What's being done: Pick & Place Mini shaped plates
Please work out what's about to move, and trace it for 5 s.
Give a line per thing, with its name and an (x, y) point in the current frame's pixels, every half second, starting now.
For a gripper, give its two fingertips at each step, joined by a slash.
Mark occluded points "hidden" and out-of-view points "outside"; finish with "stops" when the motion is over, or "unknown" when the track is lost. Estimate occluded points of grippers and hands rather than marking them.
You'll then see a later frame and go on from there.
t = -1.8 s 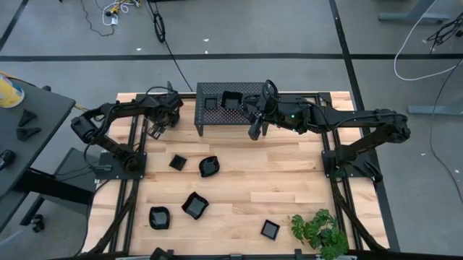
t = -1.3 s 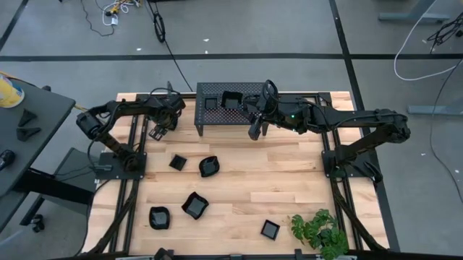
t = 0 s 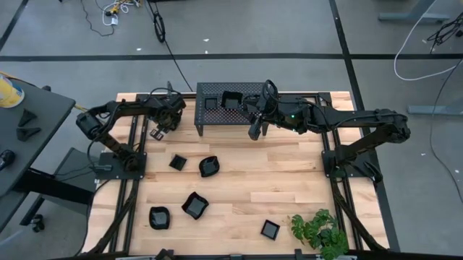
black leaf-shaped mini plate: (171, 118) (174, 118) (176, 118) (176, 113) (175, 102) (187, 86) (200, 81) (214, 80) (229, 81) (234, 83) (235, 85)
robot's left gripper: (170, 129)/(172, 126) (171, 126)/(172, 125) (172, 125)/(172, 125) (171, 120)/(171, 119) (169, 109)/(169, 109) (183, 94)/(183, 94) (193, 85)/(193, 85) (214, 75)/(214, 75) (222, 77)/(223, 77) (225, 79)/(225, 79) (226, 81)/(226, 81)
robot's right gripper: (238, 111)/(243, 101) (238, 111)/(243, 101) (238, 111)/(243, 101) (238, 111)/(243, 101) (238, 110)/(243, 101) (239, 103)/(245, 97) (239, 102)/(245, 96) (242, 96)/(249, 90) (247, 84)/(255, 79) (241, 89)/(248, 83) (241, 85)/(247, 80)

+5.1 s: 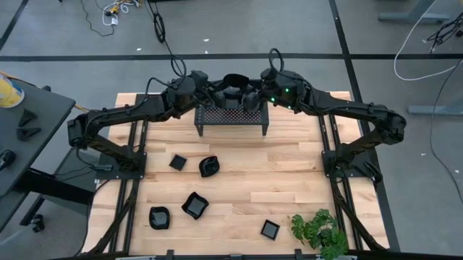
black leaf-shaped mini plate: (235, 85) (235, 87) (236, 88) (236, 90) (236, 89) (236, 93) (236, 96) (236, 97) (235, 96) (238, 95) (247, 96)
robot's left gripper: (226, 81)/(226, 81) (227, 83)/(228, 83) (230, 86)/(230, 86) (229, 85)/(229, 85) (229, 84)/(229, 84) (229, 82)/(230, 83) (229, 82)/(234, 86) (228, 80)/(234, 85) (220, 62)/(226, 68) (222, 75)/(228, 81) (220, 85)/(226, 91)
robot's right gripper: (240, 86)/(246, 81) (236, 90)/(245, 81) (235, 93)/(242, 85) (235, 93)/(241, 86) (237, 91)/(240, 88) (238, 90)/(240, 87) (238, 90)/(240, 88) (239, 89)/(239, 89) (239, 90)/(239, 90) (241, 86)/(241, 86) (250, 90)/(250, 90)

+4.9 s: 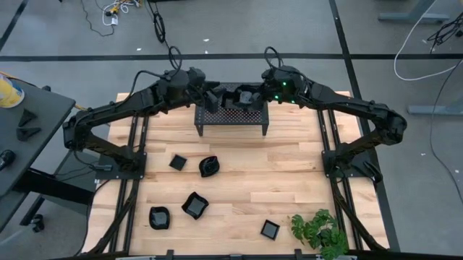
black leaf-shaped mini plate: (246, 96) (251, 96) (255, 96) (259, 96) (257, 98) (256, 100) stops
robot's left gripper: (220, 83)/(226, 89) (220, 87)/(226, 93) (220, 87)/(226, 93) (220, 87)/(226, 93) (220, 86)/(226, 93) (220, 86)/(226, 93) (220, 86)/(226, 92) (220, 86)/(226, 92) (221, 88)/(226, 94) (223, 105)/(227, 111) (226, 114)/(226, 115)
robot's right gripper: (248, 88)/(248, 88) (257, 90)/(257, 90) (264, 85)/(264, 84) (258, 90)/(258, 90) (256, 91)/(256, 91) (255, 92)/(256, 90) (254, 93)/(257, 89) (254, 93)/(259, 87) (252, 100)/(256, 94) (256, 106)/(259, 99) (258, 117)/(260, 110)

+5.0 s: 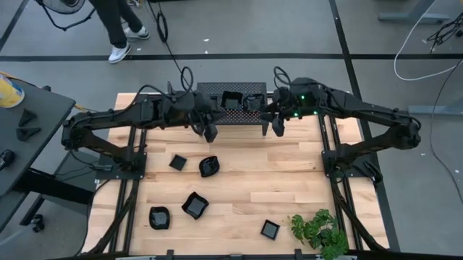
robot's left gripper: (226, 114)/(226, 115) (224, 118)/(224, 119) (228, 122)/(228, 122) (232, 128)/(232, 128) (219, 125)/(219, 126) (215, 140)/(216, 141) (198, 149)/(200, 151) (193, 150)/(200, 157) (196, 155)/(202, 162) (198, 160)/(205, 166) (198, 161)/(205, 167)
robot's right gripper: (258, 117)/(260, 110) (258, 124)/(259, 119) (257, 129)/(257, 124) (255, 128)/(256, 123) (253, 126)/(254, 121) (253, 125)/(254, 121) (250, 127)/(251, 123) (243, 133)/(244, 129) stops

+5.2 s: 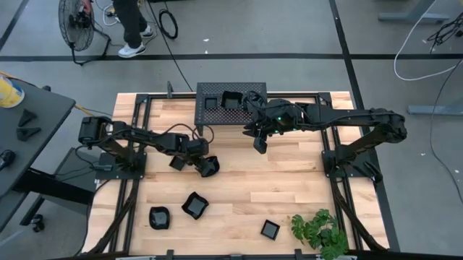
black leaf-shaped mini plate: (209, 166) (211, 168) (213, 170) (227, 164) (245, 154) (252, 155) (253, 158) (254, 161) stops
robot's left gripper: (201, 162)/(206, 167) (204, 164)/(205, 165) (206, 165)/(206, 165) (220, 159)/(220, 159) (234, 151)/(234, 151) (245, 149)/(245, 149) (247, 156)/(247, 156) (246, 159)/(246, 159) (246, 158)/(247, 158) (244, 157)/(251, 160) (229, 135)/(235, 141)
robot's right gripper: (243, 134)/(244, 129) (243, 134)/(244, 129) (243, 134)/(244, 129) (254, 129)/(254, 124) (267, 118)/(268, 113) (272, 117)/(273, 112) (272, 117)/(274, 112) (273, 116)/(274, 110) (273, 116)/(274, 111) (275, 120)/(277, 115) (279, 134)/(281, 130)

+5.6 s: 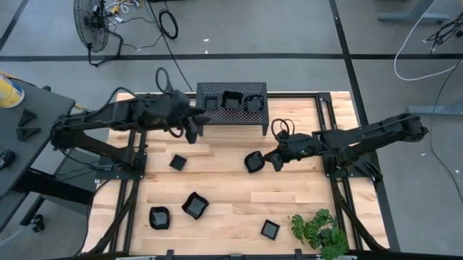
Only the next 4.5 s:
black leaf-shaped mini plate: (255, 162) (255, 162) (255, 162) (255, 162) (255, 162) (253, 162) (252, 163) (251, 158) (251, 134) (255, 109)
robot's left gripper: (205, 111)/(209, 118) (199, 108)/(204, 115) (198, 106)/(203, 114) (198, 107)/(203, 114) (198, 107)/(203, 114) (198, 107)/(203, 114) (198, 106)/(203, 113) (199, 104)/(204, 111) (197, 99)/(203, 106) (197, 98)/(203, 105)
robot's right gripper: (262, 159)/(264, 156) (263, 162)/(265, 161) (261, 160)/(265, 160) (259, 164)/(267, 162) (257, 163)/(263, 163) (259, 164)/(261, 164) (259, 164)/(259, 164) (257, 162)/(257, 162) (256, 134)/(256, 134) (264, 111)/(264, 111)

